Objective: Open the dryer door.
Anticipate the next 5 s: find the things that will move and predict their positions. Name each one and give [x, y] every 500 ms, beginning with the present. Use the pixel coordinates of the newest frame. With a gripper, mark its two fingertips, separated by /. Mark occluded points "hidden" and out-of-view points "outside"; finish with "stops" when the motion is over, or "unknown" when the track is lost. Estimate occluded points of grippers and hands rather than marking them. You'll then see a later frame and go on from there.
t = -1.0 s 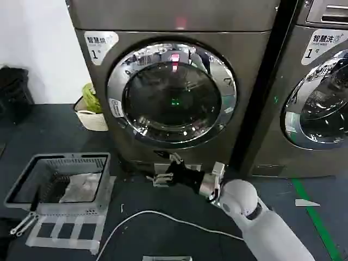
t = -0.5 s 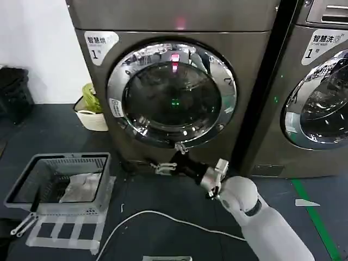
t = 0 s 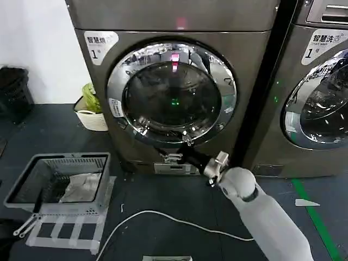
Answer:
round chrome-rimmed dryer door: [172, 96] [172, 96] [172, 96] [172, 96] [172, 96] [171, 96] [169, 97] [165, 101] [167, 111] [172, 119] [176, 126]
left gripper: [1, 181]/[42, 188] [2, 181]/[44, 187] [5, 181]/[46, 187] [7, 181]/[48, 188] [7, 182]/[48, 189] [7, 182]/[48, 189] [7, 183]/[47, 190] [1, 184]/[37, 189] [0, 169]/[33, 179] [29, 153]/[58, 169] [65, 138]/[90, 160]
right gripper: [154, 147]/[171, 131] [152, 136]/[171, 120] [142, 130]/[162, 114] [131, 125]/[151, 110] [121, 120]/[142, 106] [110, 119]/[130, 105] [100, 126]/[119, 108] [97, 139]/[113, 116] [118, 166]/[121, 135] [150, 181]/[150, 148] [184, 192]/[183, 158]

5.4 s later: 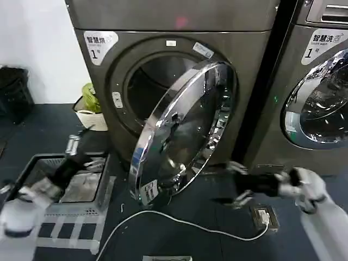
round chrome-rimmed dryer door: [180, 131] [180, 131] [189, 137] [245, 152] [292, 141] [296, 121] [296, 123] stops
left gripper: [94, 125]/[116, 153] [135, 127]/[150, 153] [170, 128]/[181, 154] [216, 132]/[225, 159] [265, 129]/[270, 157] [271, 129]/[276, 155] [234, 140]/[236, 164] [198, 152]/[196, 173] [156, 159]/[147, 179] [115, 166]/[98, 184] [90, 171]/[69, 187]

